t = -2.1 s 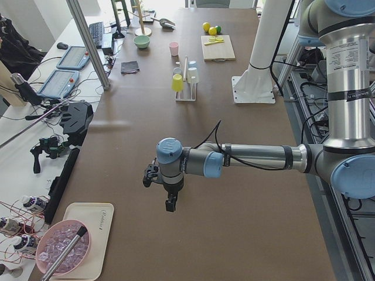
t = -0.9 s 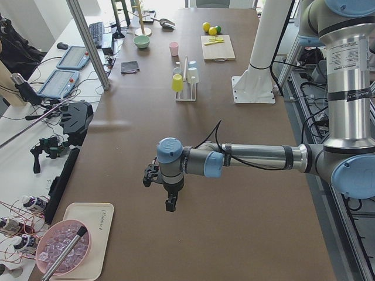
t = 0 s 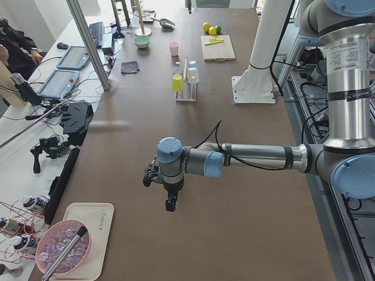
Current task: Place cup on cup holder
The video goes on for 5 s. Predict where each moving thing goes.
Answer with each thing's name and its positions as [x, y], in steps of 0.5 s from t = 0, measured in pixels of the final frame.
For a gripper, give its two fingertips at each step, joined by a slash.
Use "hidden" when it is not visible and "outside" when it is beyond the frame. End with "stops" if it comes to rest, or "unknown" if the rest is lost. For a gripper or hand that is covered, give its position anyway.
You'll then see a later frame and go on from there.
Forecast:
robot's left gripper: [173, 209]/[178, 190] [172, 209]/[178, 189] [172, 208]/[177, 189] [172, 208]/[177, 189] [172, 208]/[177, 189] [172, 208]/[177, 188] [172, 207]/[177, 188] [172, 207]/[177, 188] [169, 204]/[175, 185] [150, 182]/[156, 164] [146, 174]/[151, 158]
robot's right gripper: [190, 14]/[189, 9] [189, 17]/[188, 12] [188, 16]/[186, 11] [185, 16]/[183, 10] [179, 21]/[177, 15] [177, 28]/[173, 22] [170, 35]/[166, 29] [168, 41]/[162, 35] [172, 47]/[164, 41] [176, 49]/[166, 45] [176, 49]/[166, 47]

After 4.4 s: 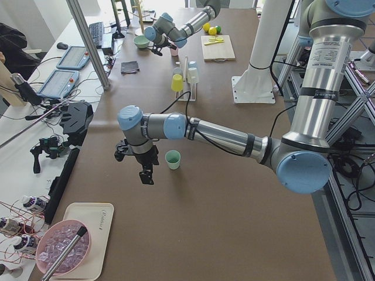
robot's left gripper: [152, 184]/[157, 167] [147, 174]/[152, 158] [144, 173]/[147, 158] [151, 170]/[153, 155] [155, 169]/[157, 155] [159, 169]/[161, 155] [164, 168]/[166, 154] [168, 169]/[171, 156] [170, 171]/[173, 156] stops

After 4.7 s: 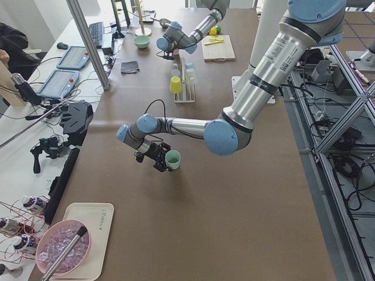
green cup: [173, 160] [174, 156] [175, 153] [175, 148] [169, 136] [164, 124] [160, 112] [157, 101] [154, 90] [158, 79] [163, 69]
robot's left gripper: [172, 171]/[175, 157] [174, 170]/[176, 156] [176, 168]/[179, 158] [175, 158]/[179, 149] [166, 148]/[171, 139] [157, 134]/[164, 127] [153, 121]/[161, 115] [147, 109]/[156, 104] [142, 95]/[152, 92] [147, 78]/[157, 75] [153, 63]/[163, 60]

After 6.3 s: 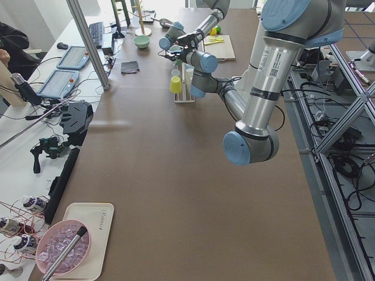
green cup: [175, 52] [184, 58] [193, 64] [193, 64] [193, 66] [193, 67] [192, 66] [190, 67] [189, 68] stops
pink cup: hidden hidden [176, 49] [175, 46] [171, 39] [168, 32] [165, 29] [164, 33] [162, 36] [160, 39] [157, 38]
robot's left gripper: [169, 53]/[178, 49] [183, 56]/[191, 52] [186, 62]/[194, 59] [186, 63]/[193, 60] [186, 64]/[194, 61] [186, 65]/[193, 62] [185, 64]/[192, 61] [183, 65]/[190, 62] stops
robot's right gripper: [182, 47]/[172, 45] [183, 46]/[173, 45] [182, 46]/[173, 45] [181, 45]/[173, 43] [177, 40]/[169, 38] [174, 34]/[167, 31] [171, 32]/[164, 28] [170, 34]/[163, 31] [168, 41]/[160, 39] [165, 45]/[157, 43] [161, 45]/[153, 41]

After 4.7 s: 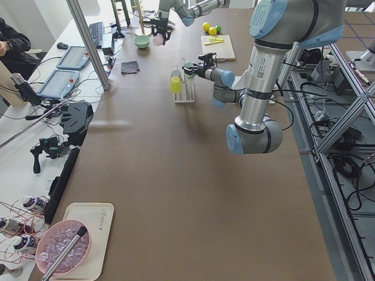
green cup: [189, 70] [190, 70] [190, 75] [191, 81] [192, 84] [192, 84] [192, 84] hidden hidden [192, 84] [192, 84]
pink cup: [159, 40] [156, 36] [159, 36] [164, 37] [168, 43] [171, 53] [172, 55] [172, 57] [172, 60] [173, 65] [174, 68]
robot's left gripper: [182, 67]/[189, 65] [182, 68]/[190, 65] [183, 69]/[190, 66] [183, 71]/[192, 68] [182, 74]/[193, 69] [178, 68]/[188, 63] [162, 63]/[172, 60] [149, 80]/[158, 78] [138, 95]/[148, 94] [128, 115]/[141, 112] [130, 134]/[142, 127]
robot's right gripper: [163, 46]/[155, 42] [159, 43]/[152, 39] [162, 43]/[154, 39] [167, 43]/[158, 40] [173, 47]/[164, 44] [174, 58]/[165, 56] [175, 62]/[166, 60] [175, 65]/[165, 63] stops

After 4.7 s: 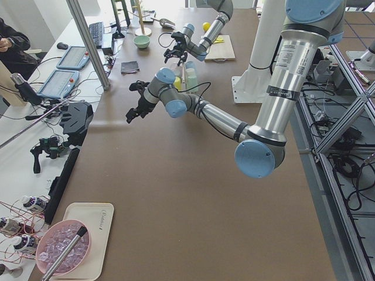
robot's left gripper: [128, 125]/[141, 120] [130, 138]/[142, 130] [132, 147]/[142, 136] [146, 165]/[153, 151] [162, 188]/[164, 170] [169, 201]/[169, 182] [175, 209]/[173, 189] [186, 223]/[182, 201] [182, 225]/[179, 203] [167, 215]/[166, 193] [162, 206]/[163, 185]
robot's right gripper: [177, 65]/[165, 63] [176, 64]/[164, 62] [168, 56]/[155, 54] [161, 46]/[149, 43] [162, 42]/[151, 39] [169, 39]/[161, 36] [178, 36]/[172, 31] [180, 27]/[176, 23] [184, 18]/[183, 14] [186, 11]/[189, 6] [187, 7]/[191, 3]

